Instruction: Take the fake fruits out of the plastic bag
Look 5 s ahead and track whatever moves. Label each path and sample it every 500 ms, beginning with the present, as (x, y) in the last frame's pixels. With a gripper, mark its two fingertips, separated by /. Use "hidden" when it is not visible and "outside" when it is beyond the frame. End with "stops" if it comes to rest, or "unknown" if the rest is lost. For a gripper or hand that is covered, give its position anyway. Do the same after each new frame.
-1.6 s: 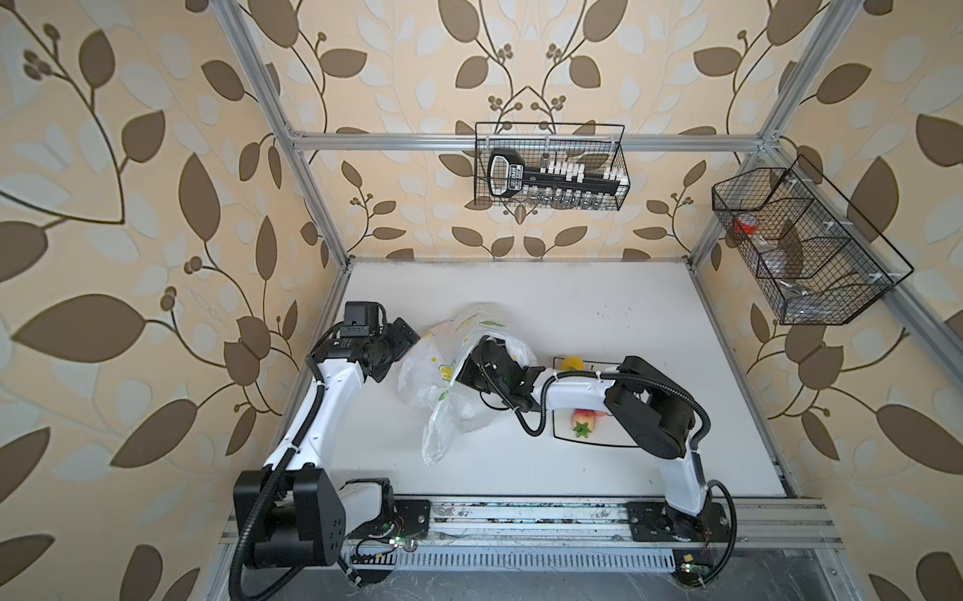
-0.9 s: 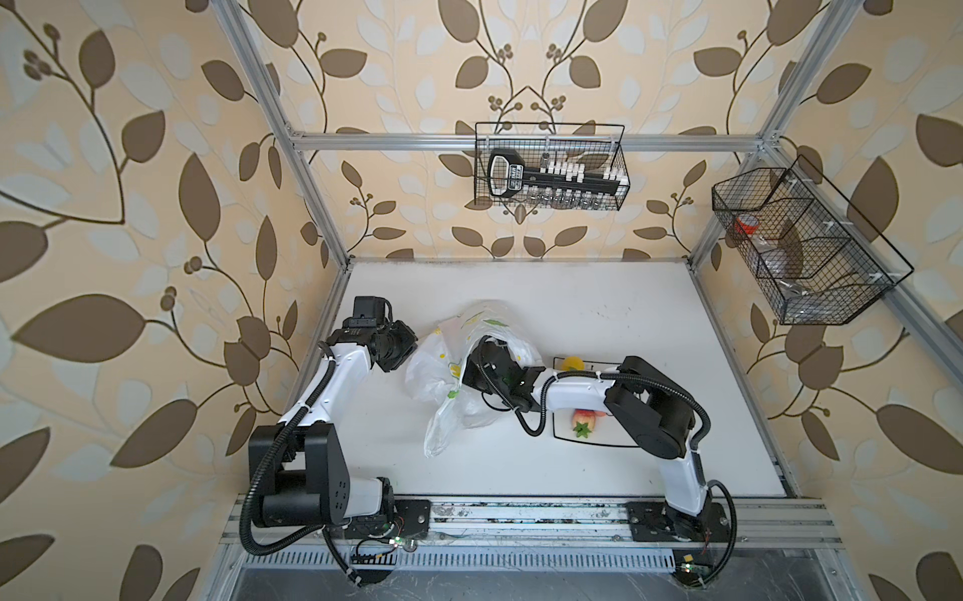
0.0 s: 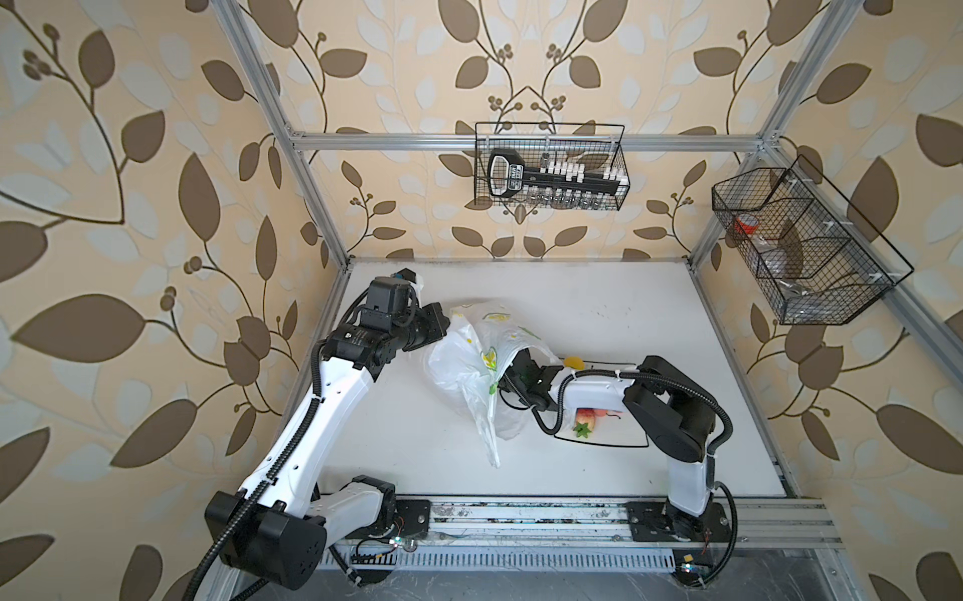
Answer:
white plastic bag with lemon print: (487, 371) (484, 372) (481, 374) (470, 372) (468, 373) (470, 375) (471, 376) (472, 377) (473, 380) stops
pink-red fake peach: hidden hidden hidden hidden hidden (472, 403) (473, 403) (495, 398) (531, 392) (566, 385) (590, 381)
robot's left gripper: (446, 321)/(447, 320) (429, 345)/(430, 345) (427, 353)/(429, 353) (415, 350)/(417, 349) (415, 348)/(416, 347) (416, 348)/(418, 347) (416, 346)/(417, 346) (411, 345)/(412, 345) (399, 346)/(400, 346) (401, 346)/(402, 345) (407, 347)/(408, 346)
robot's right gripper: (473, 360)/(485, 366) (487, 359)/(504, 366) (477, 367)/(497, 368) (457, 388)/(476, 375) (457, 405)/(473, 386) (462, 411)/(478, 392) (470, 416)/(482, 402) (472, 407)/(484, 392) (492, 420)/(503, 404) (540, 404)/(552, 390) (611, 363)/(628, 368)

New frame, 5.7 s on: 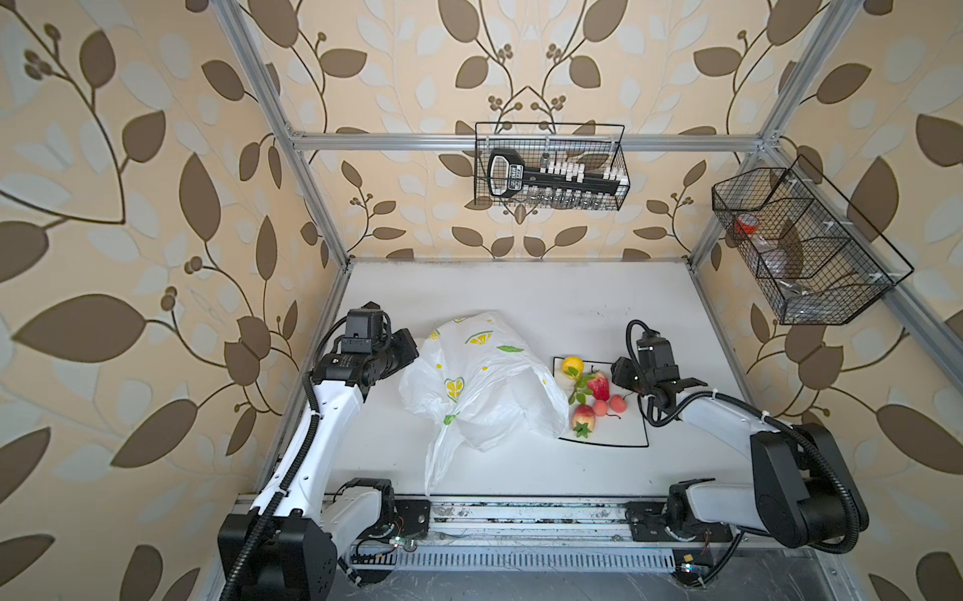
robot's right gripper: (614, 369)/(630, 375) (610, 367)/(630, 374) (618, 351)/(639, 359) (573, 372)/(585, 369) (504, 437)/(511, 426) (488, 427)/(491, 426) (476, 389)/(482, 391) (460, 363)/(477, 369) (448, 358)/(471, 360) (447, 356)/(463, 356) (455, 361)/(469, 361)

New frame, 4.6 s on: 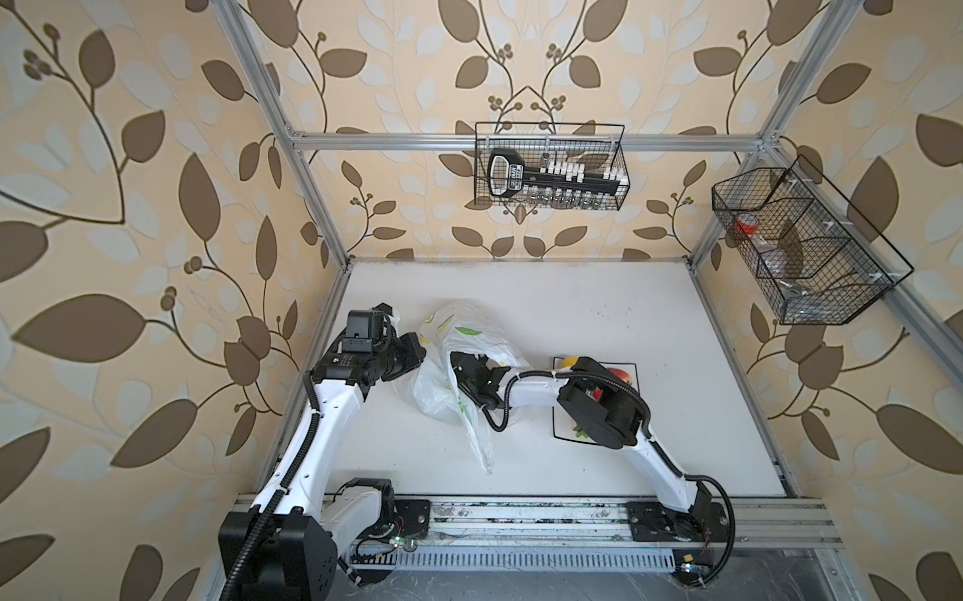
red-yellow fake fruit: hidden (468, 359) hidden (490, 398) (536, 420) (600, 408) (616, 419) (610, 423) (609, 427) (611, 428) hidden
robot's right gripper: (447, 356)/(462, 356) (456, 363)/(471, 363) (468, 381)/(482, 379) (481, 397)/(494, 392) (525, 422)/(539, 417) (592, 397)/(606, 401) (611, 416)/(625, 424) (604, 418)/(622, 428) (615, 413)/(639, 429) (618, 388)/(635, 396) (536, 414)/(547, 408)

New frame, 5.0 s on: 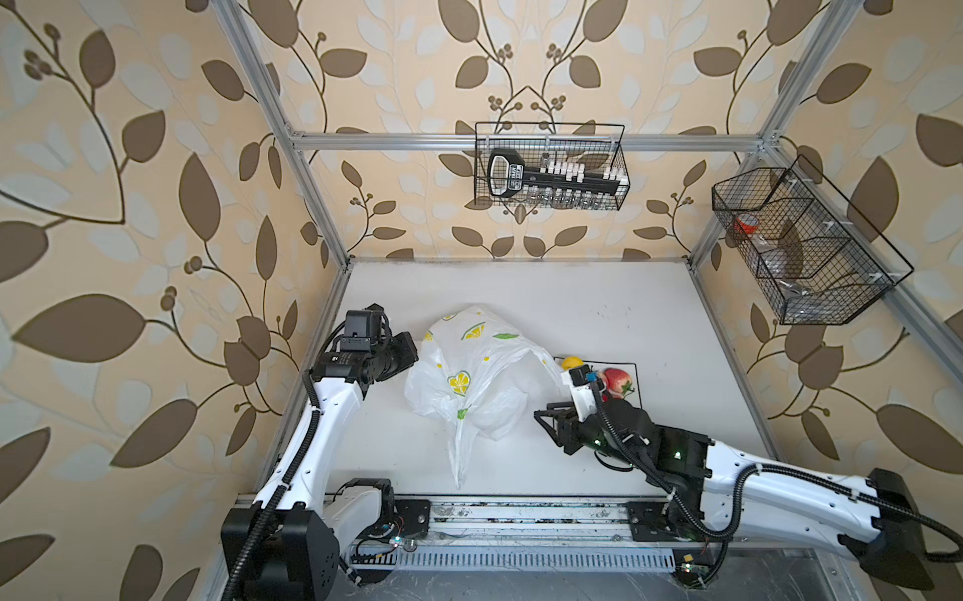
white plastic bag with lemon print: (480, 377) (480, 377) (481, 377) (472, 375) (470, 373) (483, 373) (477, 374) (473, 375) (466, 367) (453, 356) (455, 356)
red fake apple: hidden hidden hidden hidden hidden hidden hidden hidden (488, 389) (515, 410) (602, 390)
robot's left gripper: (414, 352)/(415, 351) (416, 352)/(417, 351) (419, 352)/(421, 352) (421, 353)/(422, 352) (435, 355)/(436, 355) (459, 348)/(460, 348) (418, 349)/(419, 348) (411, 341)/(412, 340) (391, 331)/(392, 330) (376, 326)/(377, 325) (378, 341)/(381, 338)
robot's right gripper: (536, 414)/(547, 408) (490, 409)/(500, 408) (471, 375)/(480, 382) (458, 347)/(469, 360) (441, 343)/(453, 357) (442, 339)/(451, 349) (470, 352)/(479, 361) (470, 358)/(480, 365) (465, 392)/(477, 390) (504, 418)/(516, 408) (599, 383)/(615, 387)

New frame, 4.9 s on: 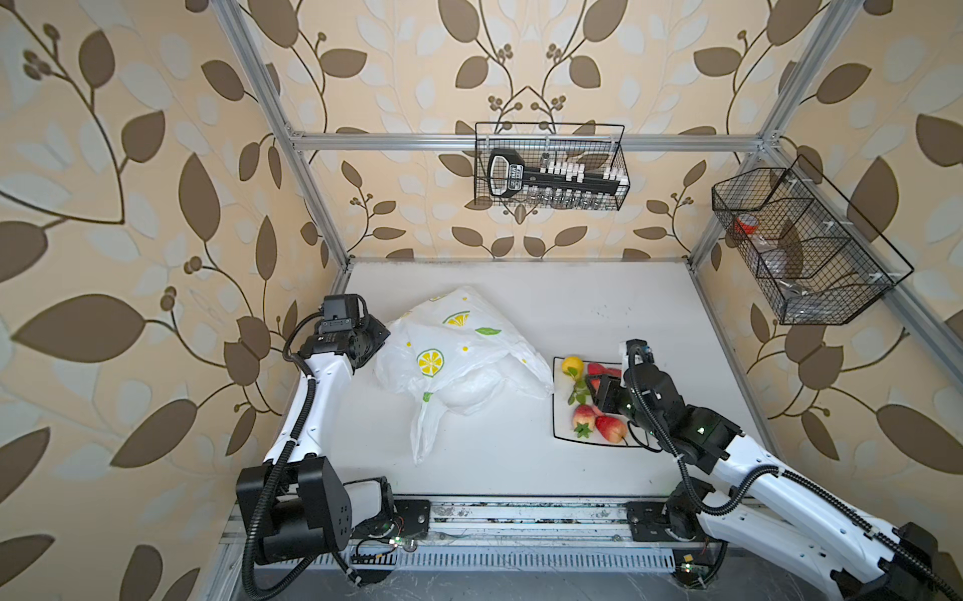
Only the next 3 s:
robot's left gripper: (376, 337)/(377, 336) (373, 349)/(394, 328) (362, 351)/(391, 323) (336, 351)/(370, 325) (350, 362)/(385, 344) (383, 352)/(419, 345) (385, 355)/(421, 349)
robot's right gripper: (587, 380)/(602, 383) (597, 391)/(617, 398) (600, 376)/(633, 389) (657, 335)/(694, 354) (642, 343)/(678, 352) stops

